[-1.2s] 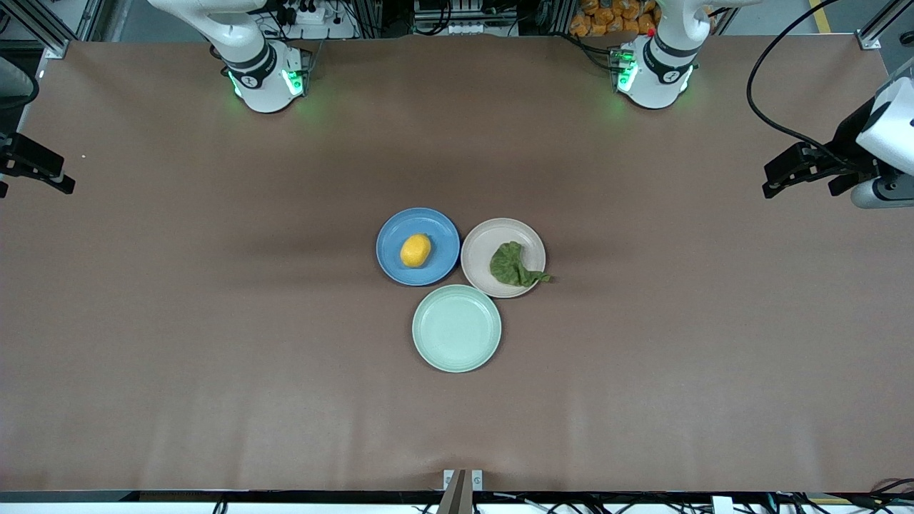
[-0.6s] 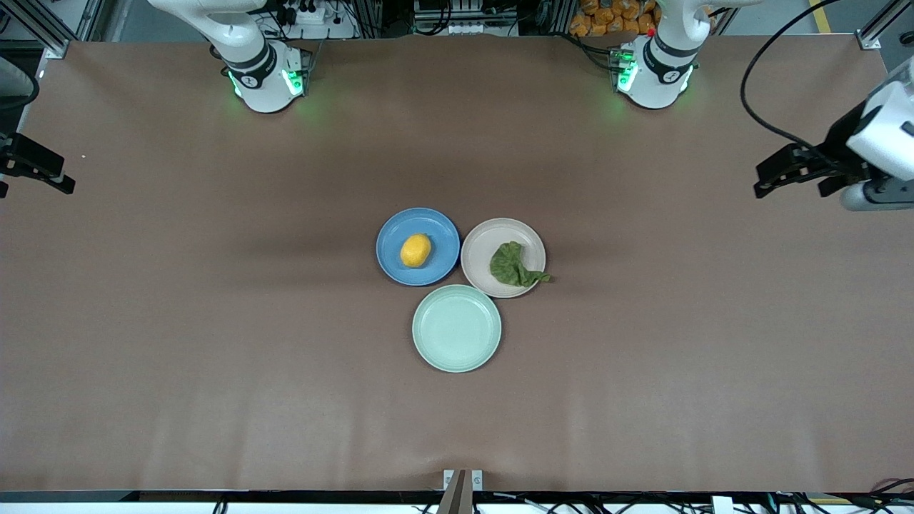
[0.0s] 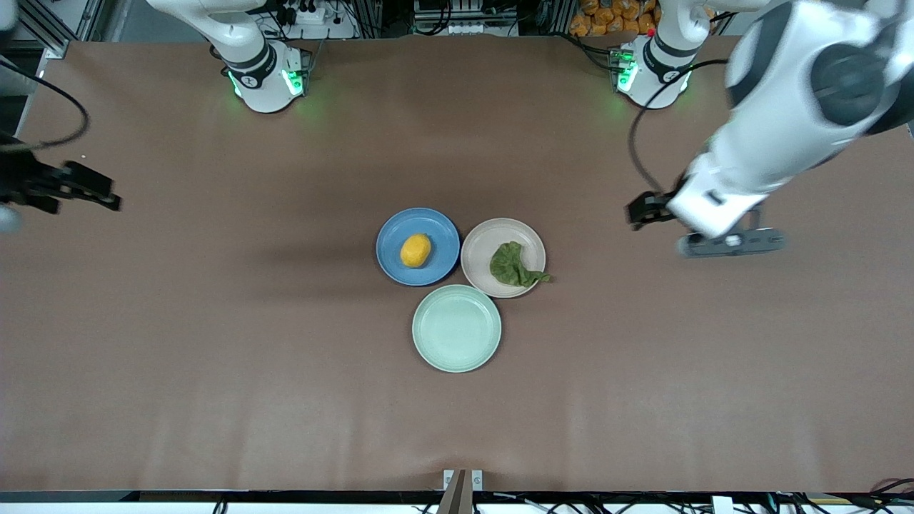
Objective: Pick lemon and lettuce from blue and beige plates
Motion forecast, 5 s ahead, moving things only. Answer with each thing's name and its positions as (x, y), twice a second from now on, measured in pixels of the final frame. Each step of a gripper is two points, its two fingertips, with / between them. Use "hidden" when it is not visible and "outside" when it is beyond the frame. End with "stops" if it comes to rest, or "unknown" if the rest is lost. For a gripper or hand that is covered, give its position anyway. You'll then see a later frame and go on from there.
yellow lemon: (416, 251) (416, 251) (416, 251) (416, 251) (416, 251) (416, 251) (414, 252) (409, 254) (341, 271) (272, 289) (229, 309)
green lettuce leaf: (516, 267) (516, 267) hidden hidden hidden hidden hidden (660, 268) (656, 276) (653, 284) (653, 284)
robot's left gripper: (635, 226)/(687, 223) (557, 242)/(604, 236) (504, 261)/(542, 248) (498, 267)/(530, 251) (505, 265)/(521, 257) (513, 264)/(514, 263) (575, 254)/(576, 253) (658, 264)/(659, 264) (660, 281)/(676, 277) (672, 291)/(716, 279) (721, 258)/(773, 246)
robot's right gripper: (64, 209)/(121, 206) (170, 242)/(221, 243) (245, 270)/(290, 273) (317, 266)/(356, 275) (367, 257)/(402, 268) (392, 242)/(427, 254) (398, 242)/(426, 252) (399, 248)/(420, 256) (337, 265)/(360, 274) (262, 285)/(288, 290) (208, 306)/(234, 307)

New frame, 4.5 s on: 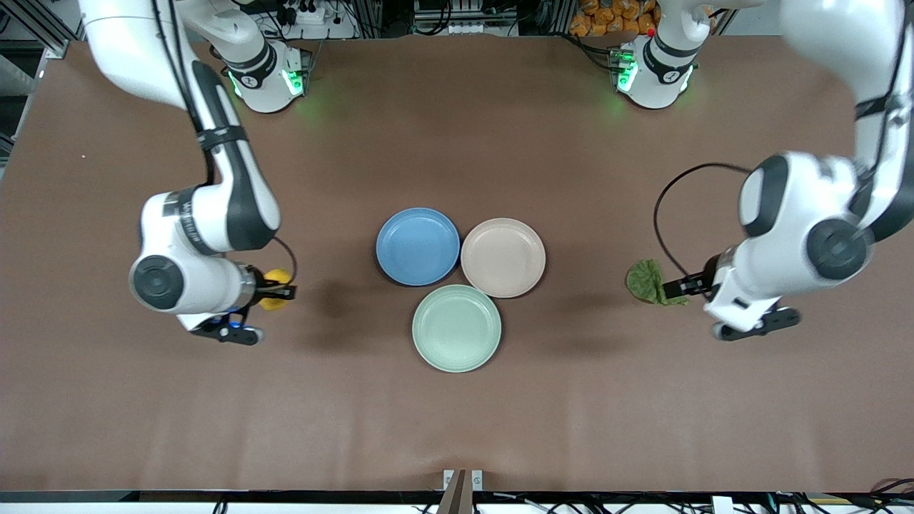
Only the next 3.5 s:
yellow lemon: (273, 288) (230, 309) (201, 326) (208, 332) stops
robot's left gripper: (671, 291)/(715, 280) (720, 259)/(772, 247) (748, 214)/(805, 203) (770, 215)/(826, 201) (770, 214)/(826, 201) (770, 214)/(826, 200) (765, 204)/(823, 193) (772, 201)/(834, 198)
robot's right gripper: (264, 285)/(289, 290) (209, 306)/(235, 306) (182, 323)/(207, 320) (176, 322)/(214, 317) (164, 314)/(205, 306) (136, 280)/(182, 270) (102, 260)/(152, 249) (55, 228)/(112, 220)

